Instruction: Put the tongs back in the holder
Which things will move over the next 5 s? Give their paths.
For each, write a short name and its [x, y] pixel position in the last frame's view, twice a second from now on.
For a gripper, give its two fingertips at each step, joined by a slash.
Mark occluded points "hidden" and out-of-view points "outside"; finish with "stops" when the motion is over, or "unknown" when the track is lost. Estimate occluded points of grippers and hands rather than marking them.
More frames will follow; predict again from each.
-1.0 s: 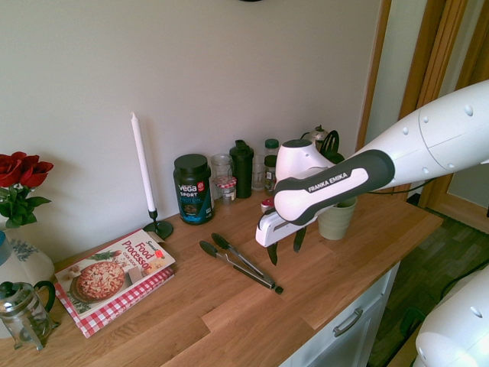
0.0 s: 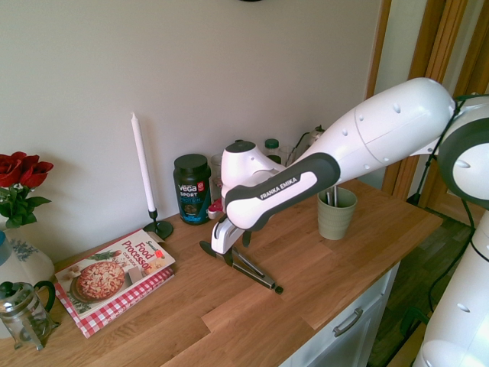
metal tongs with black tips: [240, 261] [240, 261] [240, 262] [239, 264] [239, 265] [244, 247] [261, 204] [286, 173] [308, 139] [330, 132] [332, 147]
robot gripper: [231, 266]/[246, 247] [222, 271]/[237, 252] [215, 276]/[230, 256] [220, 272]/[230, 257] [224, 269]/[232, 257] [230, 249]/[237, 239] [246, 203]/[254, 194] [270, 169]/[279, 161] [295, 135]/[306, 127] [320, 126]/[332, 121] [321, 135]/[334, 131]

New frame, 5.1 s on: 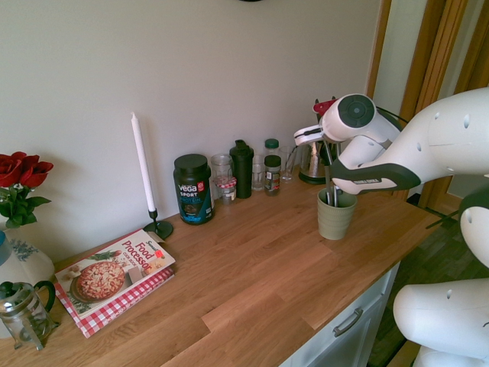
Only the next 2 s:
metal tongs with black tips: [332, 149] [329, 156] [323, 171] [321, 182] [320, 185]
robot gripper: [321, 136]/[334, 132] [319, 140]/[333, 137] [313, 155]/[328, 152] [311, 167]/[325, 164] [304, 170]/[333, 163]

